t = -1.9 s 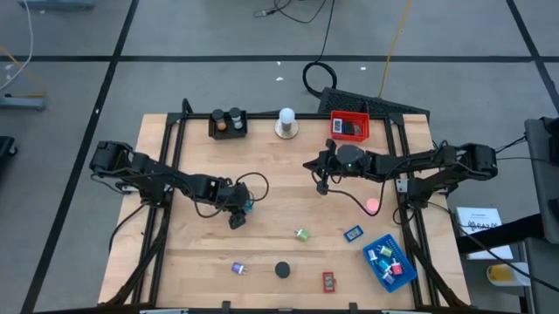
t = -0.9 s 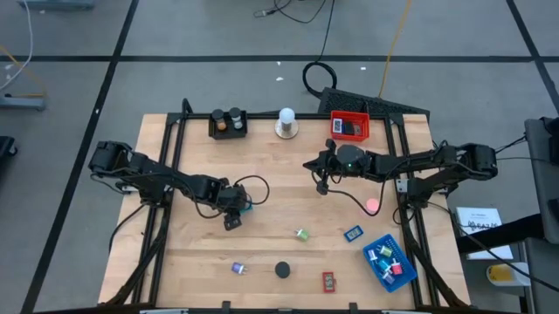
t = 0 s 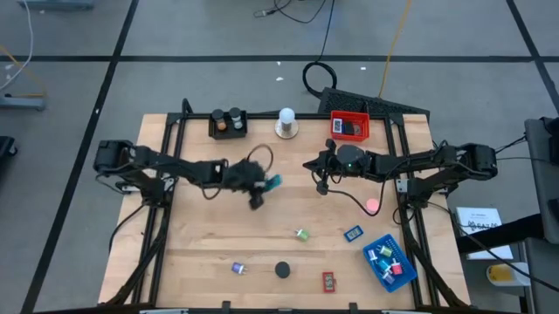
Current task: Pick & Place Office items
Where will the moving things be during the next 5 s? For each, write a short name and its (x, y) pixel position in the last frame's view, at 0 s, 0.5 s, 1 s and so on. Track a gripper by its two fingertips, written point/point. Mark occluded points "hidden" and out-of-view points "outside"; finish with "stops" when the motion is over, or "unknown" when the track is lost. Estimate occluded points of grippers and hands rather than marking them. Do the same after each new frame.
teal small box: (273, 183) (299, 170) (302, 171) (302, 171) (302, 171) (302, 171) (302, 171) (302, 171) (302, 171) (311, 161) (332, 138)
robot's left gripper: (267, 181)/(270, 188) (298, 167)/(301, 174) (295, 168)/(298, 177) (281, 177)/(283, 182) (264, 175)/(264, 175) (258, 171)/(258, 172) stops
robot's right gripper: (302, 165)/(302, 165) (301, 163)/(301, 163) (301, 163)/(301, 163) (302, 163)/(302, 163) (304, 156)/(304, 156) (303, 161)/(303, 161) (300, 173)/(301, 168) (303, 177)/(303, 167) (300, 177)/(300, 165) (302, 176)/(303, 168) (312, 158)/(315, 152)

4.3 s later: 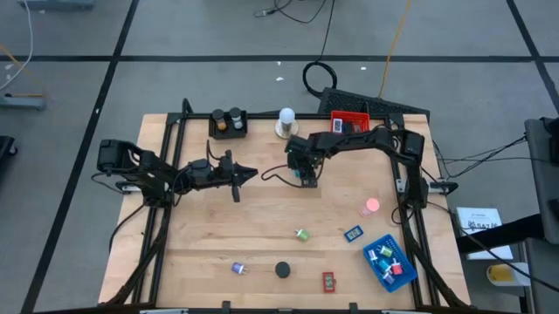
teal small box: (302, 171) (324, 147) (345, 128) (360, 126) stops
robot's right gripper: (302, 178)/(302, 167) (305, 173)/(306, 166) (334, 127)/(341, 123) (352, 127)/(359, 126) (355, 124)/(363, 123) (356, 124)/(363, 124) (356, 125)/(364, 125) (356, 123)/(364, 123) (351, 119)/(352, 118) (335, 137)/(335, 136) (322, 150)/(322, 150)

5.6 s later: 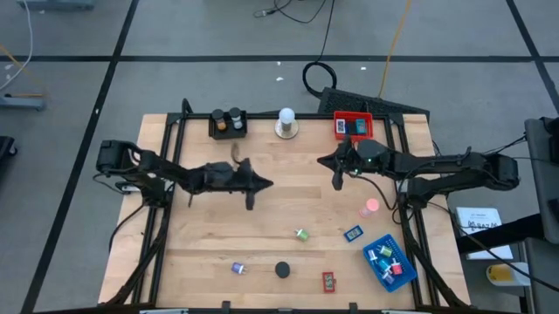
blue small box: (354, 234) (354, 234) (354, 234) hidden hidden hidden (315, 206) (301, 194) (291, 186) (291, 187) (284, 182)
robot's left gripper: (273, 183)/(273, 184) (282, 201)/(282, 201) (291, 209)/(291, 209) (290, 208)/(290, 209) (290, 207)/(290, 208) (290, 207)/(290, 208) (277, 196)/(277, 196) (277, 183)/(278, 194) (290, 180)/(292, 201) (292, 180)/(294, 195) (291, 181)/(293, 190)
robot's right gripper: (317, 160)/(317, 160) (316, 161)/(316, 160) (324, 184)/(324, 183) (344, 231)/(342, 217) (350, 245)/(345, 231) (352, 242)/(348, 232) (328, 222)/(326, 213) (293, 186)/(292, 177) (290, 189)/(289, 179) (291, 191)/(289, 181) (292, 186)/(290, 172)

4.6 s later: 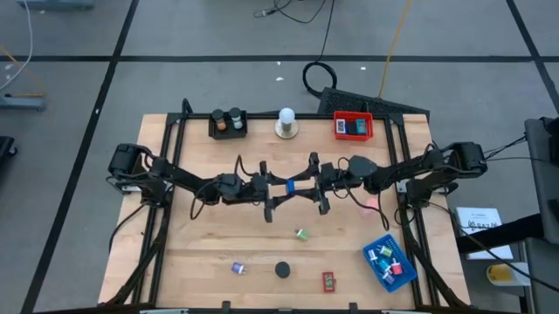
blue small box: (291, 187) (283, 181) (288, 175) (295, 179) (297, 185) stops
robot's left gripper: (293, 182)/(295, 194) (288, 180)/(290, 189) (283, 170)/(286, 176) (296, 180)/(298, 188) (292, 181)/(293, 192) (277, 185)/(277, 192) (263, 180)/(263, 180) stops
robot's right gripper: (291, 190)/(289, 180) (294, 181)/(295, 165) (313, 151)/(317, 144) (315, 149)/(315, 148) (315, 149)/(315, 148) (316, 153)/(318, 151) (312, 156)/(313, 154) (305, 165)/(307, 162) (304, 166)/(308, 159) (296, 174)/(303, 159) (302, 167)/(302, 166)

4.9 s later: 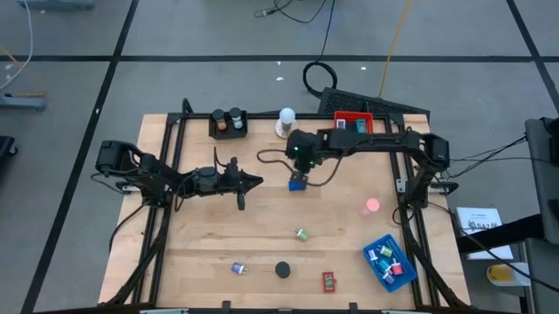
blue small box: (297, 186) (297, 186) (297, 186) (297, 186) (297, 186) (300, 180) (318, 151) (335, 127) (348, 127) stops
robot's right gripper: (297, 166)/(298, 164) (304, 173)/(305, 168) (303, 178)/(305, 166) (293, 190)/(295, 176) (294, 190)/(295, 178) (297, 192)/(298, 182) (295, 181)/(298, 174) (329, 129)/(337, 126) (346, 127)/(353, 126) stops

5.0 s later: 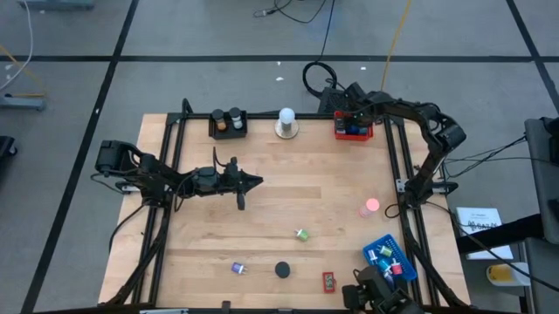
robot's left gripper: (263, 179)/(263, 181) (263, 179)/(263, 181) (263, 179)/(263, 181) (263, 179)/(263, 181) (263, 178)/(264, 180) (274, 187)/(274, 188) (282, 210)/(282, 210) (277, 231)/(279, 241) (285, 251)/(290, 275) stops
robot's right gripper: (346, 127)/(356, 126) (351, 118)/(356, 117) (350, 124)/(350, 124) (354, 125)/(354, 125) (349, 123)/(349, 122) (336, 137)/(336, 137) (329, 150)/(329, 150) stops

